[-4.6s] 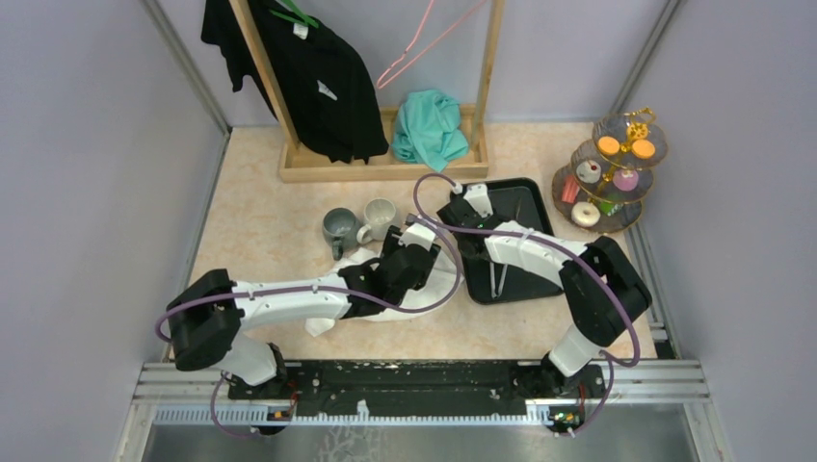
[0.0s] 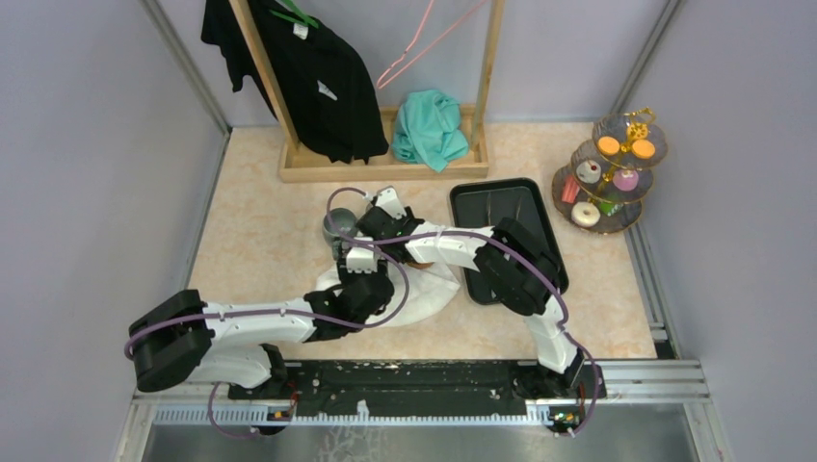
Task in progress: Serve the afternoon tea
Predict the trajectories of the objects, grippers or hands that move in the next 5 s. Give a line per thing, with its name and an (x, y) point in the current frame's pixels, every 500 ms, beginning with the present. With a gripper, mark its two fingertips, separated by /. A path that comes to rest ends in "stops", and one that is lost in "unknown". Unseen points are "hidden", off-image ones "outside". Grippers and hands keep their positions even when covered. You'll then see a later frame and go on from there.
white cloth: (391, 291) (391, 291) (391, 293) (393, 294) (394, 294) (394, 295) (392, 298) (386, 302) (380, 306) (383, 313) (407, 321)
black tray: (508, 240) (508, 240) (508, 240) (514, 239) (523, 238) stops
metal tongs: (500, 245) (500, 245) (500, 245) (508, 244) (516, 243) stops
round brown coaster: (419, 258) (427, 258) (468, 245) (497, 237) (507, 238) (511, 239) (511, 239) (512, 239) (513, 240) (513, 240) hidden
left gripper: (345, 258)/(382, 258) (345, 258)/(382, 258) (346, 260)/(386, 261) (349, 262)/(391, 264) (352, 263)/(395, 267) (356, 265)/(395, 269) (358, 268)/(394, 271) (360, 271)/(397, 275) (361, 275)/(400, 280) (362, 288)/(396, 291) (382, 306)/(408, 306)
right gripper: (365, 237)/(379, 250) (367, 239)/(381, 251) (375, 246)/(389, 258) (386, 253)/(400, 265) (394, 257)/(408, 269) (395, 256)/(409, 267) (396, 251)/(410, 263) (398, 246)/(413, 258) (401, 241)/(416, 253) (406, 240)/(423, 251) (438, 228)/(454, 238)

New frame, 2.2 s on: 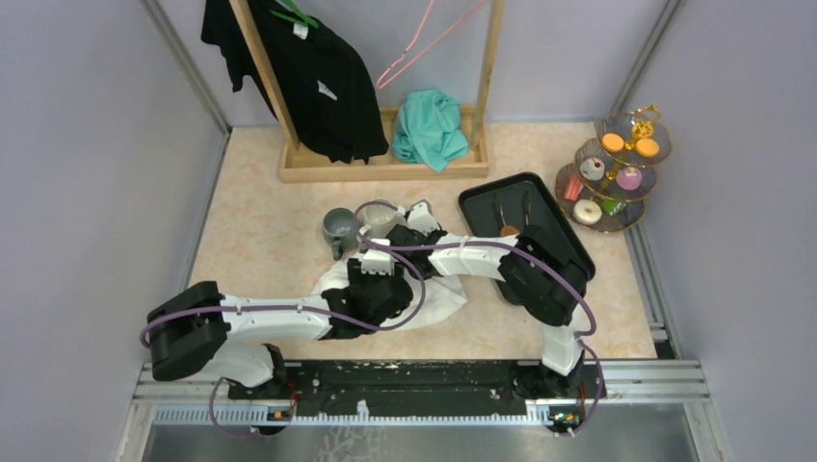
white cloth: (394, 295) (394, 296) (389, 300) (383, 304) (381, 312) (390, 316) (425, 327) (465, 318) (516, 289) (557, 279) (583, 286)
left gripper: (354, 263)/(397, 268) (357, 267)/(393, 269) (359, 270)/(396, 273) (361, 273)/(398, 277) (366, 283)/(402, 287) (365, 296)/(396, 297) (400, 316)/(421, 316) (440, 313)/(454, 309) (491, 280)/(504, 273) (540, 262)/(552, 254) (579, 264)/(591, 255)
right gripper: (396, 258)/(410, 269) (394, 254)/(409, 265) (397, 249)/(412, 260) (400, 244)/(415, 255) (403, 240)/(419, 251) (416, 237)/(432, 248) (460, 219)/(476, 228) (506, 207)/(521, 217) (543, 196)/(558, 206) (561, 184)/(576, 195) (570, 175)/(585, 187)

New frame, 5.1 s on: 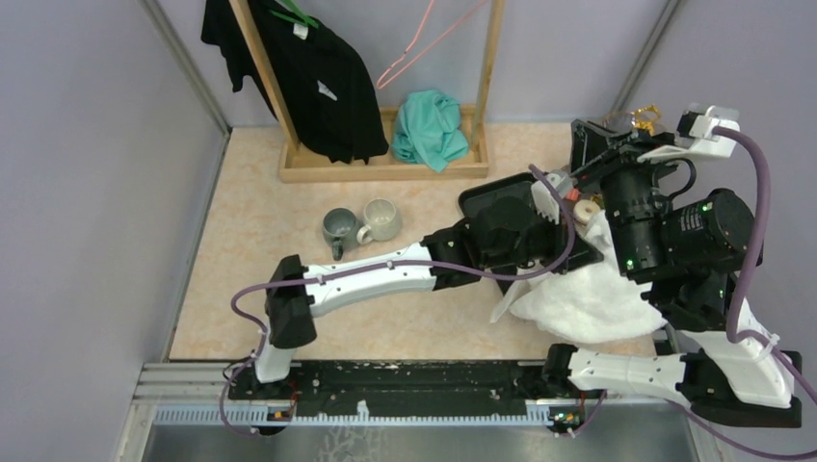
white cloth: (590, 288) (595, 294) (620, 310) (613, 316) (605, 323) (601, 327) (605, 327) (608, 327) (608, 328) (605, 334) (608, 337)
left gripper: (590, 264)/(601, 255) (595, 253)/(605, 243) (615, 272)/(625, 265) (593, 263)/(601, 252) (558, 236)/(563, 219) (527, 225)/(531, 205) (502, 242)/(509, 224) (478, 258)/(486, 244) (459, 268)/(471, 255) (449, 266)/(463, 254) (445, 265)/(460, 252)
right gripper: (572, 172)/(587, 185) (555, 174)/(571, 186) (573, 186)/(588, 196) (560, 196)/(576, 206) (539, 210)/(556, 221) (523, 235)/(542, 244) (515, 277)/(536, 284) (507, 319)/(530, 324) (499, 336)/(524, 341) (503, 325)/(528, 332) (532, 317)/(552, 326)

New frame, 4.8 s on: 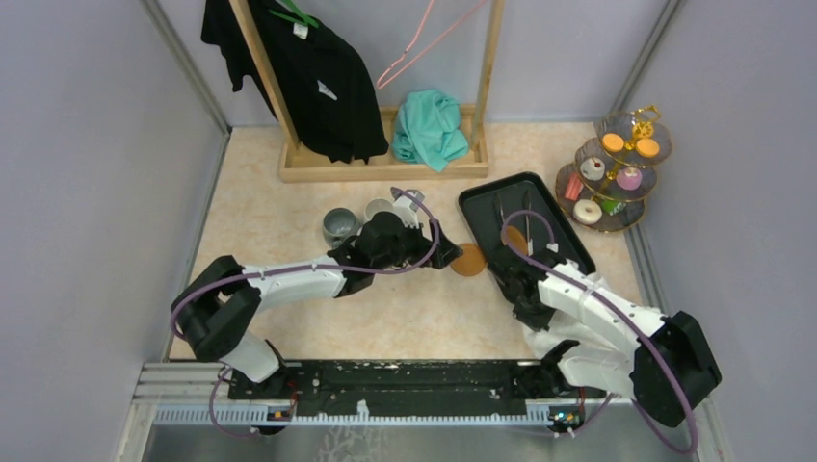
white cloth: (605, 337) (615, 337) (627, 341) stops
left gripper: (446, 265)/(461, 253) (443, 264)/(459, 250) (442, 263)/(458, 249) (442, 263)/(458, 250) (441, 265)/(457, 251) (438, 268)/(454, 254) (434, 271)/(450, 257) (431, 273)/(447, 259) stops
right gripper: (523, 320)/(544, 329) (551, 311)/(569, 319) (583, 303)/(599, 311) (601, 276)/(616, 285) (569, 250)/(586, 262) (537, 240)/(554, 252) (509, 236)/(526, 245) (488, 234)/(506, 239) (483, 234)/(500, 239) (477, 234)/(494, 239) (472, 234)/(490, 239)

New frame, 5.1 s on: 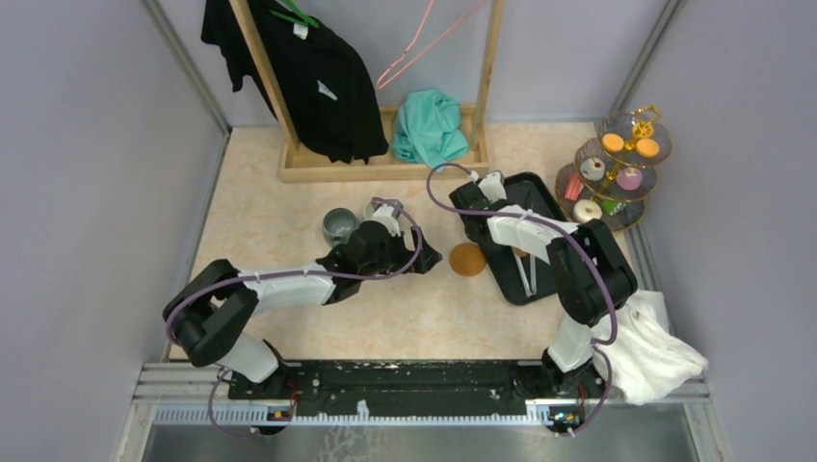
round brown coaster: (513, 241) hidden hidden hidden hidden hidden hidden hidden (444, 227) (440, 226) hidden
left gripper: (425, 272)/(442, 258) (421, 269)/(439, 252) (403, 274)/(420, 253) (388, 278)/(405, 255) (387, 278)/(403, 256) (387, 278)/(403, 257) (420, 274)/(433, 254) (454, 270)/(464, 252) (485, 264)/(493, 249) (488, 242)/(500, 233) (477, 235)/(490, 229)
right gripper: (471, 234)/(489, 239) (466, 234)/(484, 239) (443, 234)/(461, 240) (413, 231)/(431, 236) (400, 230)/(418, 235) (397, 230)/(415, 235) (433, 222)/(451, 228) (470, 215)/(488, 220) (505, 208)/(523, 214) (510, 213)/(527, 218) (513, 215)/(531, 220)

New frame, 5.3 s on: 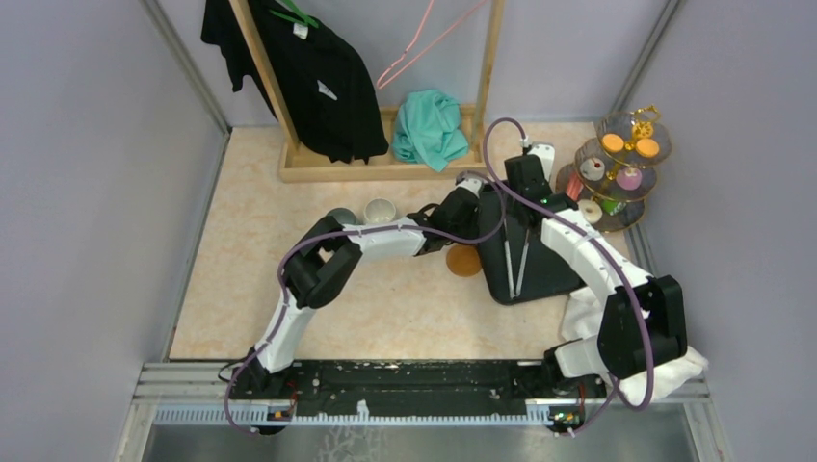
black tray: (525, 240) (509, 246) (492, 251) (490, 251) (484, 248) (481, 251) (477, 249) (455, 240) (424, 232) (381, 232) (359, 254)
metal tongs: (516, 245) (499, 251) (480, 253) (479, 251) (474, 249) (471, 251) (467, 249) (445, 245) (415, 240) (381, 244) (391, 280)
round brown coaster: (465, 259) (444, 260) (423, 257) (421, 257) (414, 254) (412, 253) (410, 254) hidden hidden hidden hidden
left gripper: (470, 231)/(484, 226) (455, 225)/(469, 223) (443, 223)/(457, 226) (442, 223)/(456, 226) (435, 221)/(450, 225) (432, 223)/(446, 227) (427, 225)/(441, 229) (397, 230)/(411, 232) (364, 235)/(379, 235) (329, 253)/(344, 249) (310, 274)/(325, 268)
right gripper: (516, 217)/(534, 221) (516, 219)/(534, 225) (522, 235)/(540, 241) (521, 257)/(543, 264) (521, 258)/(540, 264) (521, 261)/(538, 267) (519, 261)/(536, 266) (500, 249)/(516, 252) (467, 231)/(482, 231) (418, 217)/(433, 214) (374, 217)/(390, 213)

